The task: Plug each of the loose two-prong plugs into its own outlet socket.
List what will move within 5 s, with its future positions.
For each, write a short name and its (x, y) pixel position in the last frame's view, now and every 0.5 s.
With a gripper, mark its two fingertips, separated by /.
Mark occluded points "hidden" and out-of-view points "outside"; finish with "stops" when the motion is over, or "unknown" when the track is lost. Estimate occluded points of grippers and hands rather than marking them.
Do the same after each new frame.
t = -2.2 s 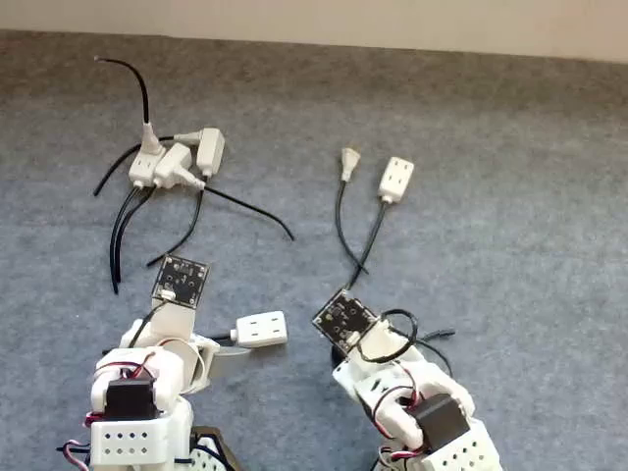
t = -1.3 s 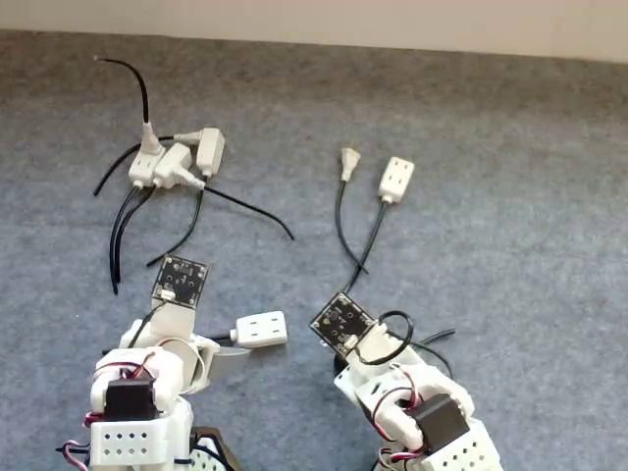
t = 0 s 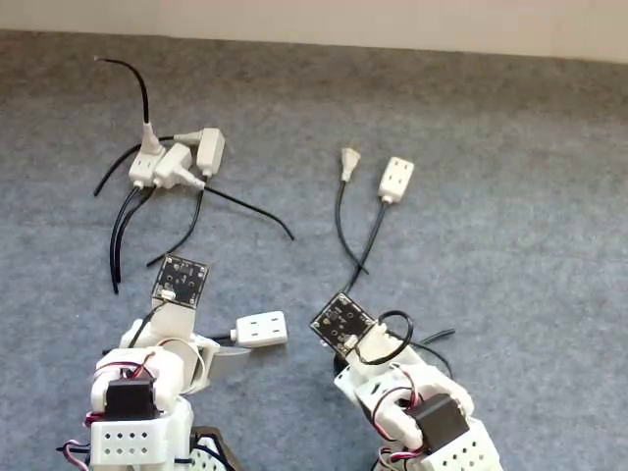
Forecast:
white two-prong plug with black cord: (338, 345) (338, 345) (338, 345) (350, 337) (412, 292) (453, 260) (480, 270) (507, 280) (497, 262) (479, 237) (464, 216)
left gripper: (177, 340)/(250, 351) (177, 340)/(250, 351) (177, 338)/(250, 348) (174, 320)/(249, 329) (161, 288)/(237, 293) (143, 265)/(227, 277) (149, 236)/(214, 247) (156, 207)/(202, 217) (141, 219)/(185, 227) (122, 241)/(168, 246) (117, 258)/(163, 263)
right gripper: (335, 354)/(347, 339) (335, 354)/(347, 339) (335, 354)/(347, 339) (346, 346)/(360, 332) (404, 305)/(423, 295) (444, 275)/(464, 265) (471, 281)/(491, 275) (498, 287)/(519, 285) (502, 268)/(533, 267) (500, 243)/(545, 242) (497, 224)/(553, 223)

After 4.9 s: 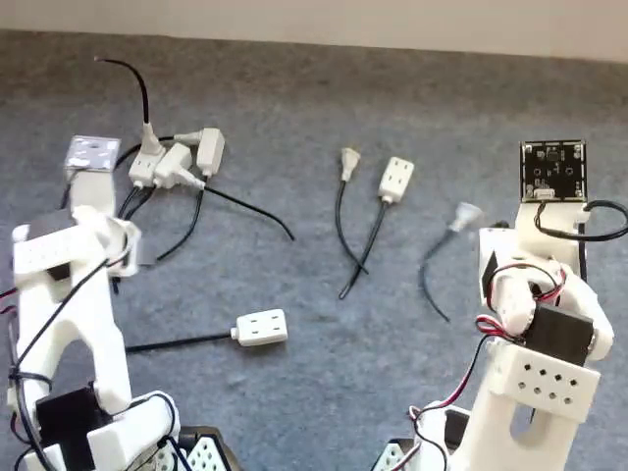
white two-prong plug with black cord: (464, 217) (462, 214) (462, 214) (463, 214) (467, 216) (467, 218) (466, 221) (432, 234) (377, 254) (329, 275) (312, 295)
left gripper: (106, 258)/(154, 262) (154, 262)/(193, 267) (175, 274)/(200, 277) (176, 277)/(201, 280) (176, 277)/(201, 280) (177, 277)/(202, 280) (178, 278)/(204, 281) (181, 277)/(208, 282) (184, 276)/(215, 284) (190, 274)/(227, 285) (205, 273)/(257, 287)
right gripper: (498, 223)/(554, 222) (487, 225)/(542, 228) (457, 219)/(509, 241) (445, 222)/(499, 255) (458, 225)/(513, 271) (458, 227)/(501, 260) (456, 229)/(482, 242) (424, 242)/(442, 243) (372, 264)/(388, 257) (326, 285)/(341, 272) (308, 306)/(323, 292)

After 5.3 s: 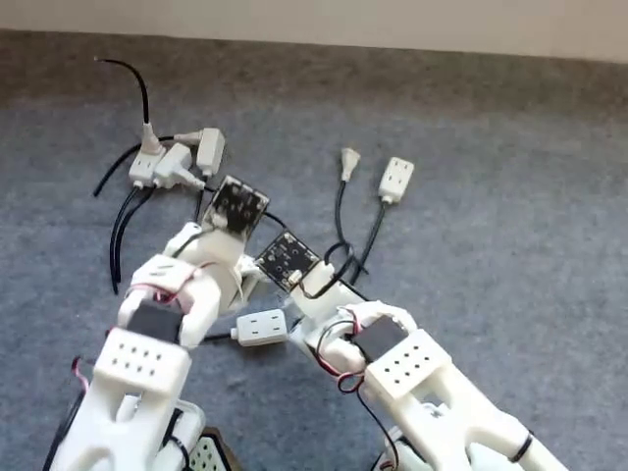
white two-prong plug with black cord: (301, 307) (300, 313) (294, 310) (297, 304) (298, 297) (292, 287) (278, 307) stops
left gripper: (214, 272)/(275, 287) (222, 283)/(295, 293) (222, 285)/(296, 296) (213, 281)/(292, 283) (212, 280)/(293, 279) (157, 264)/(237, 235) (120, 275)/(191, 238) (128, 288)/(198, 259) (130, 287)/(203, 259) (152, 283)/(227, 269) (174, 279)/(251, 278)
right gripper: (297, 319)/(312, 304) (298, 323)/(311, 308) (292, 320)/(305, 305) (295, 314)/(308, 299) (296, 307)/(309, 292) (292, 296)/(304, 281) (283, 315)/(279, 296) (285, 317)/(275, 300) (286, 316)/(275, 301) (284, 316)/(281, 302) (282, 315)/(288, 303)

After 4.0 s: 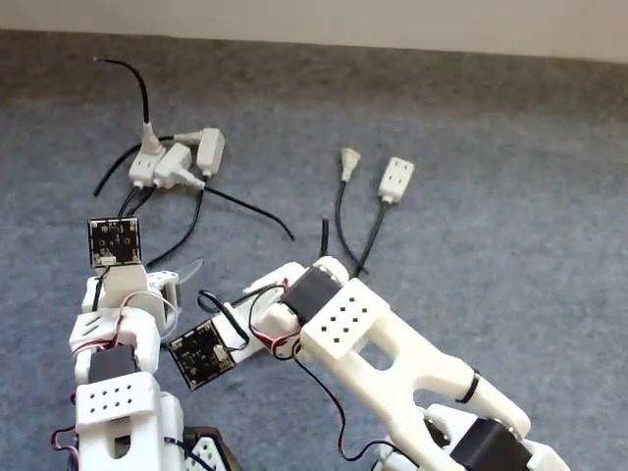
white outlet socket with black cord: (260, 328) (260, 328) (260, 328) (260, 328) (260, 328) (260, 328) (260, 326) (260, 320) (259, 314) (294, 305) (298, 322)
white two-prong plug with black cord: (278, 313) (279, 312) (280, 310) (283, 309) (290, 306) (297, 306) (314, 316) (331, 311) (348, 305) stops
left gripper: (130, 287)/(203, 259) (152, 283)/(227, 269) (174, 279)/(251, 278) (193, 276)/(272, 287) (199, 280)/(277, 295) (196, 283)/(271, 299) (195, 293)/(250, 315) (221, 298)/(251, 328) (247, 302)/(252, 341) (284, 292)/(285, 327) (289, 304)/(292, 371)
right gripper: (286, 316)/(275, 301) (284, 316)/(281, 302) (282, 315)/(288, 303) (282, 314)/(295, 303) (288, 310)/(302, 299) (295, 310)/(308, 299) (310, 321)/(324, 309) (327, 314)/(342, 304) (343, 308)/(359, 299) stops

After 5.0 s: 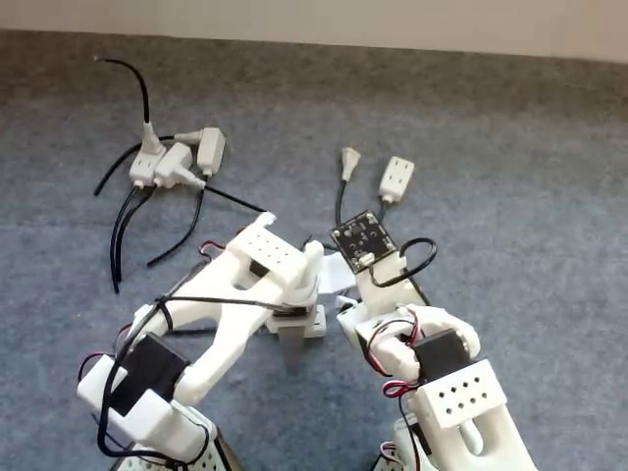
white two-prong plug with black cord: (350, 305) (337, 302) (323, 299) (312, 296) (309, 296) (307, 296) (304, 302) (301, 307) (300, 309) (301, 306) (303, 304)
left gripper: (289, 304)/(292, 371) (233, 306)/(253, 350) (177, 308)/(214, 330) (133, 310)/(182, 313) stops
right gripper: (345, 308)/(361, 299) (335, 306)/(344, 294) (325, 305)/(326, 289) (317, 303)/(311, 285) (316, 299)/(306, 285) (315, 297)/(301, 286) (312, 302)/(298, 290) (310, 306)/(295, 295) (309, 308)/(294, 297) (310, 305)/(295, 295) (312, 303)/(297, 292)

